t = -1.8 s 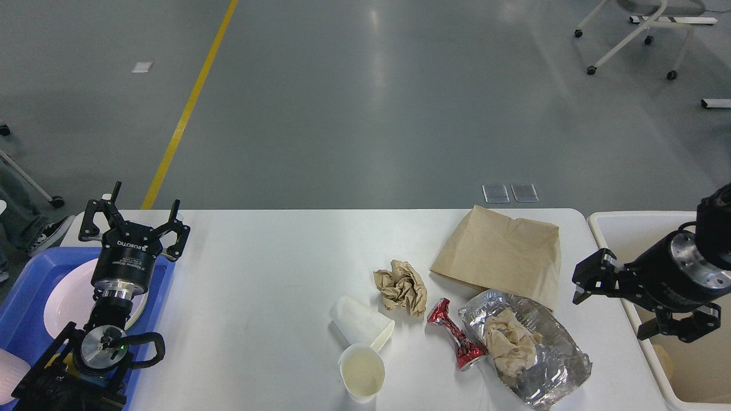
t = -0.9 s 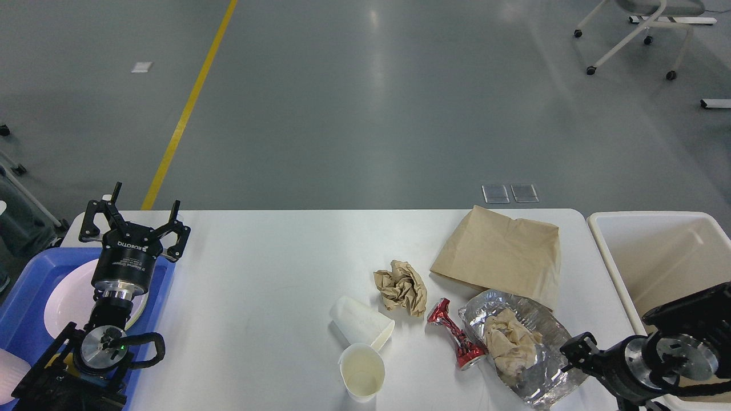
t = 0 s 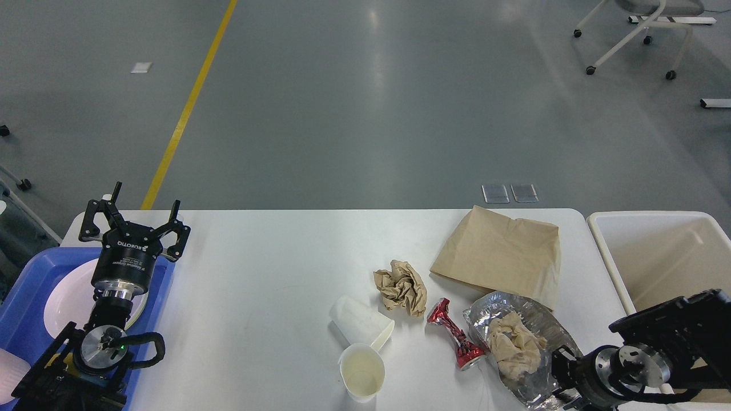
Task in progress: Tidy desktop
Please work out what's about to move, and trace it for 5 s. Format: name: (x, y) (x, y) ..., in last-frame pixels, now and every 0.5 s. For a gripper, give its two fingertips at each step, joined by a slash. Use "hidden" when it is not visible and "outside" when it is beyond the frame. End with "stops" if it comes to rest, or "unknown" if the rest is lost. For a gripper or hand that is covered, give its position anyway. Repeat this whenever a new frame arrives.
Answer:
aluminium foil tray: (525, 349) (522, 352) (520, 354) (537, 358) (571, 332) (593, 304) (621, 259) (670, 251) (710, 275) (690, 314) (678, 328)
crumpled brown paper: (515, 345) (513, 347) (507, 343) (508, 332) (539, 304) (556, 292) (578, 245) (629, 238) (685, 262) (660, 298) (646, 308)
right gripper: (554, 371)/(559, 394) (549, 374)/(554, 396) (563, 382)/(561, 399) (593, 385)/(589, 400) (633, 355)/(627, 369) (661, 314)/(661, 330) (693, 266)/(693, 284) outside outside (705, 340)/(705, 366) (680, 339)/(682, 376)

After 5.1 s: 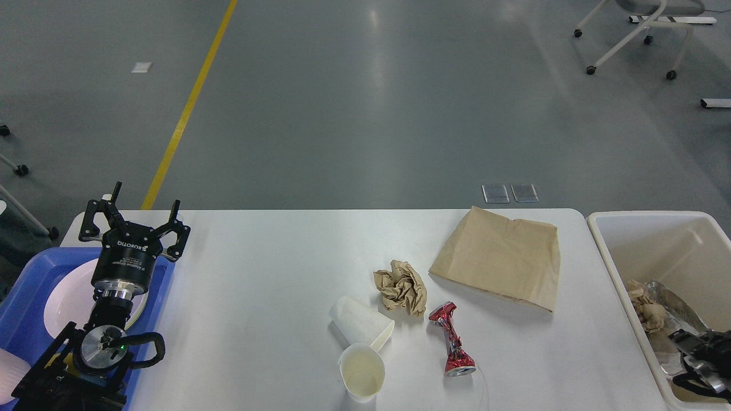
aluminium foil tray: (676, 330) (663, 340) (653, 331) stops
right gripper: (674, 339)/(676, 378) (690, 327)/(686, 377) (664, 266)/(720, 309) (604, 227)/(677, 230) (546, 256)/(623, 259) (527, 256)/(602, 263) (548, 243)/(611, 256) (537, 253)/(584, 271) (525, 267)/(551, 281) (515, 280)/(520, 289) (532, 272)/(538, 283)

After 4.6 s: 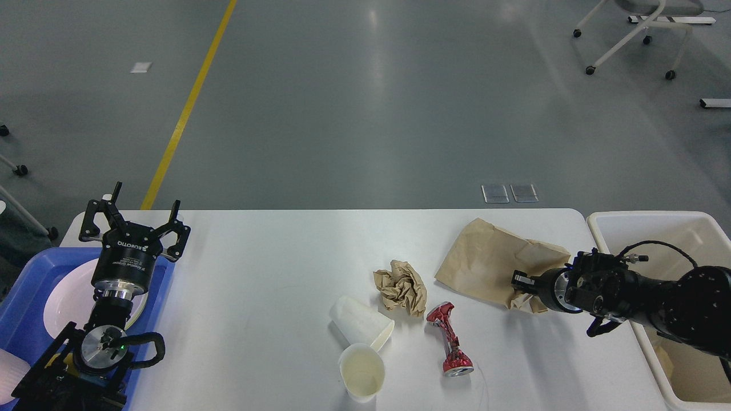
flat brown paper bag: (501, 264) (518, 264) (534, 264) (550, 258) (601, 256) (687, 260) (697, 287) (688, 306) (684, 332) (681, 357) (681, 358)
right gripper: (515, 280)/(520, 289) (538, 270)/(543, 281) (560, 260)/(567, 274) (585, 250)/(593, 266) (643, 252)/(651, 266) (724, 259)/(730, 272) outside (688, 316)/(694, 357) (680, 314)/(687, 367) (670, 309)/(682, 374) (626, 278)/(667, 323)

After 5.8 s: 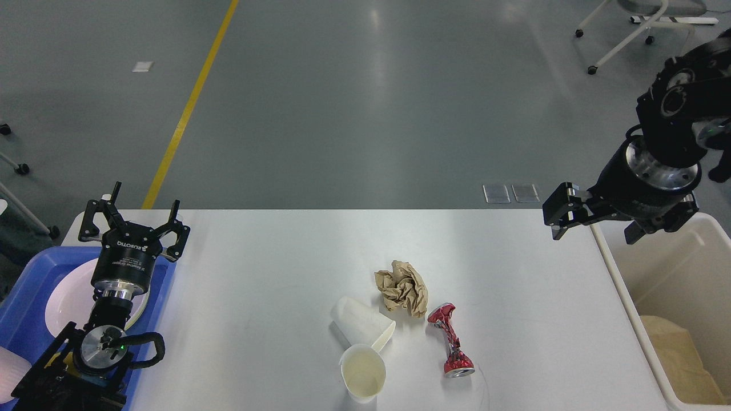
white paper cup: (362, 374) (362, 374) (362, 374) (362, 374) (362, 374) (362, 374) (362, 374) (363, 374) (368, 374) (408, 344) (496, 261)
right gripper: (555, 236)/(629, 241) (491, 248)/(565, 256) (487, 279)/(562, 285) (469, 291)/(541, 296) (420, 320)/(487, 321) (380, 349)/(441, 350) (359, 366)/(414, 370) (361, 368)/(390, 378) (369, 365)/(383, 381) (414, 337)/(426, 351) (505, 259)/(515, 274)

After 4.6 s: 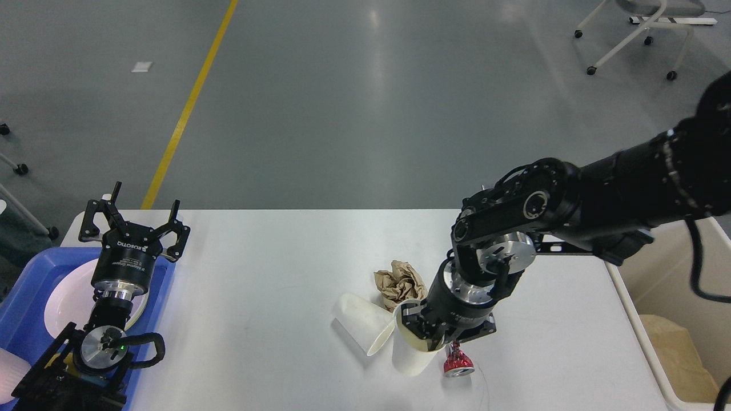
white paper cup: (415, 339) (505, 252) (531, 244) (665, 262) (683, 303) (676, 337) (676, 357) hidden hidden hidden hidden
right gripper: (421, 332)/(433, 346) (514, 251)/(525, 266) (542, 240)/(552, 256) (679, 256)/(688, 272) (683, 301)/(691, 320) (663, 325)/(676, 367) (664, 321)/(669, 382) (652, 301)/(670, 366) (608, 240)/(685, 271) (521, 221)/(590, 220) (515, 237)/(595, 237)

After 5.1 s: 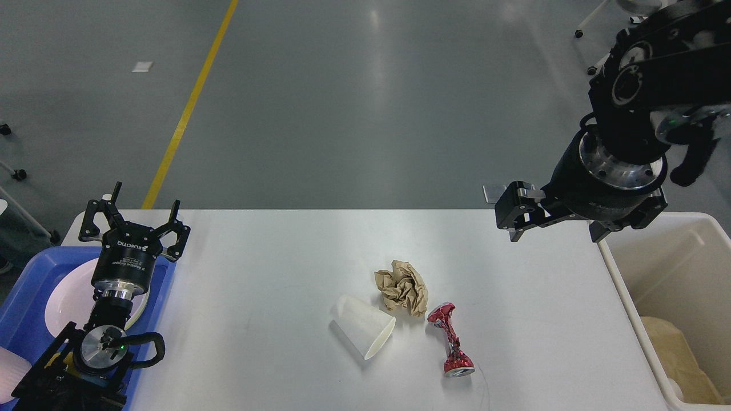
white paper cup: (363, 325) (363, 325) (363, 325) (363, 325) (363, 325) (364, 325) (367, 325) (369, 325) (381, 318) (450, 275) (503, 242)
right gripper: (514, 239)/(595, 239) (502, 234)/(581, 234) (439, 249)/(506, 241) (341, 304)/(383, 283) (337, 327)/(375, 304) (338, 347)/(371, 320) (344, 343)/(374, 321) (350, 340)/(376, 322) (363, 324)/(388, 313) (432, 274)/(456, 271) (485, 236)/(508, 239)

